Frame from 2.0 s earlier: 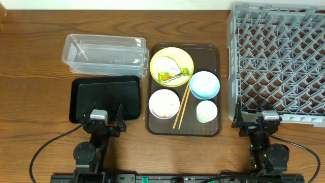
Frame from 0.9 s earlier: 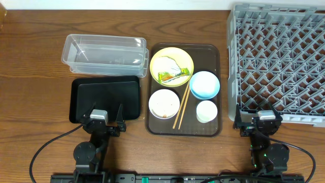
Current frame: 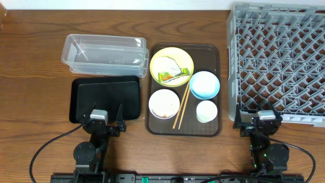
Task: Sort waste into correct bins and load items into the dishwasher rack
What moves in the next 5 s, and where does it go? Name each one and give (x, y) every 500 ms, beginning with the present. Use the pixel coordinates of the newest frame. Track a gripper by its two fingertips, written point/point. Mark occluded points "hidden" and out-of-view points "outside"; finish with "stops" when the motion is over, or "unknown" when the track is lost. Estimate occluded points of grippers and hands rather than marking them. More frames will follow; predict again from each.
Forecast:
robot's left gripper: (96, 103)/(121, 105) (97, 103)/(121, 105) (98, 105)/(121, 106) (96, 103)/(121, 101) (100, 88)/(124, 87) (131, 55)/(153, 58) (155, 66)/(173, 71) (161, 61)/(177, 66) (165, 70)/(178, 72) (165, 63)/(169, 64) (127, 49)/(138, 48)
robot's right gripper: (237, 105)/(266, 103) (237, 105)/(266, 103) (243, 103)/(273, 103) (243, 96)/(273, 96) (241, 93)/(271, 93) stops

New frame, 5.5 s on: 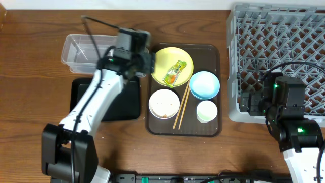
green snack wrapper: (175, 73) (174, 72) (169, 60) (164, 48) (126, 40) (120, 56) stops
robot's left gripper: (141, 57)/(157, 61) (161, 71)/(175, 80) (167, 81)/(170, 83) (155, 59)/(156, 59) (108, 47)/(126, 49) (108, 79)/(132, 79) (137, 92)/(156, 90) (160, 99)/(177, 100) (169, 99)/(186, 101) (168, 101)/(184, 102) (171, 102)/(183, 103)

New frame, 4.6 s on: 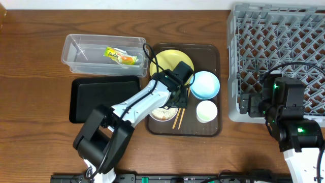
white bowl: (162, 106) (162, 106) (164, 105) (159, 104) (145, 97) (130, 91) (115, 85) (114, 83) stops
leftover rice: (163, 109) (163, 109) (164, 108) (159, 107) (142, 105) (125, 102) (107, 100) stops
robot's left gripper: (169, 102)/(183, 103) (171, 104)/(181, 104) (177, 106)/(179, 106) (174, 105)/(175, 105) (143, 87)/(144, 87) (123, 82)/(123, 82) (114, 75)/(114, 74) (111, 72)/(111, 71) (110, 71)/(110, 71) stops

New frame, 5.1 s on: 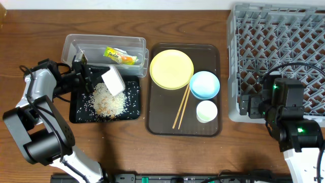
white bowl: (113, 81) (124, 84) (139, 90) (161, 97) (167, 100) stops
white cup: (207, 111) (207, 111) (207, 111) (207, 111) (207, 111) (207, 111) (203, 112) (190, 76) (188, 56) (198, 64) (204, 69)
robot's left gripper: (109, 69)/(109, 69) (114, 72)/(114, 72) (155, 89)/(156, 89) (177, 98)/(178, 99) (171, 99)/(183, 103) (183, 95)/(197, 100) (194, 108)/(195, 109) (182, 79)/(182, 80) (178, 58)/(178, 58) (192, 71)/(192, 70) (197, 74)/(197, 74)
robot's right gripper: (241, 97)/(270, 96) (241, 97)/(270, 96) (241, 97)/(270, 97) (241, 97)/(270, 97) (241, 97)/(270, 97) (241, 97)/(270, 97) (241, 97)/(270, 97) (232, 87)/(259, 85) (203, 82)/(217, 66) (202, 79)/(211, 59) (202, 80)/(207, 65)

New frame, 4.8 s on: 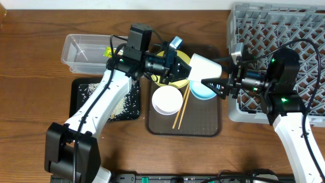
white cup: (204, 69) (204, 69) (205, 71) (239, 71) (271, 73) (279, 87) (278, 88) (277, 90) (277, 90) hidden (277, 90)
robot's left gripper: (196, 74)/(197, 74) (196, 74)/(197, 74) (178, 82)/(185, 79) (117, 83)/(132, 80) (100, 85)/(116, 81) (99, 87)/(116, 82) (99, 87)/(116, 83) (99, 90)/(115, 85) (84, 99)/(101, 91) (74, 106)/(92, 95) (74, 106)/(92, 95)
robot's right gripper: (202, 80)/(207, 63) (203, 79)/(206, 66) (204, 78)/(212, 70) (236, 75)/(250, 74) (274, 76)/(292, 79) (276, 86)/(293, 89) (274, 88)/(290, 92) (263, 88)/(288, 94) (232, 51)/(254, 46) (198, 69)/(215, 61) (206, 81)/(215, 78)

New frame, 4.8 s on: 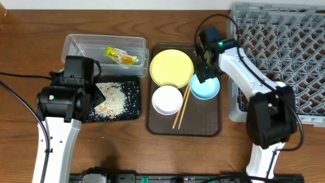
light blue bowl: (205, 85) (202, 84) (208, 77) (237, 26) hidden (267, 8) (264, 11) (261, 14) (255, 19) (248, 26) (248, 29)
yellow plate: (172, 69) (171, 69) (173, 63) stops
wooden chopstick: (185, 105) (183, 103) (184, 98) stops
robot's right gripper: (201, 79)/(215, 73) (214, 79)/(215, 78) (223, 72)/(223, 72) (258, 23)/(258, 23) (287, 1)/(287, 1) (276, 11)/(276, 11) (272, 14)/(272, 14) (271, 17)/(271, 17) (257, 25)/(260, 24) (245, 35)/(257, 32) (221, 78)/(230, 76)

